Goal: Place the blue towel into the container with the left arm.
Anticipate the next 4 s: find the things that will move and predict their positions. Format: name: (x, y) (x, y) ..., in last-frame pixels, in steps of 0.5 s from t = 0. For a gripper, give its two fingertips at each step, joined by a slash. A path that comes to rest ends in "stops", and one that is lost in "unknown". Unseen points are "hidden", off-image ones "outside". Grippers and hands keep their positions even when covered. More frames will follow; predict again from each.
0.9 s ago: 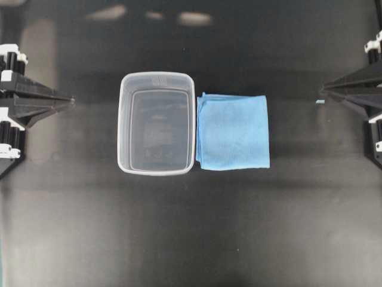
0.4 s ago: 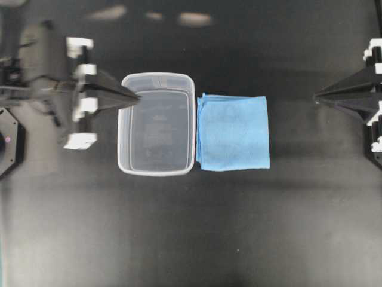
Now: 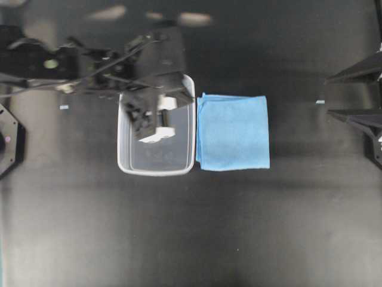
blue towel: (233, 132) (233, 132) (233, 132) (216, 129) (188, 124) (164, 120) (160, 121) (158, 124) (159, 129)
robot's left gripper: (191, 93)/(192, 102) (230, 87)/(236, 127) (232, 105)/(232, 141) (235, 129)/(234, 137) (230, 111)/(230, 117) (156, 105)/(156, 111) (150, 107)/(150, 113) (152, 95)/(150, 123) (155, 81)/(154, 122)
robot's right gripper: (330, 114)/(328, 75) (332, 115)/(330, 71) (335, 113)/(333, 69) (336, 113)/(333, 69) (341, 111)/(339, 67) stops

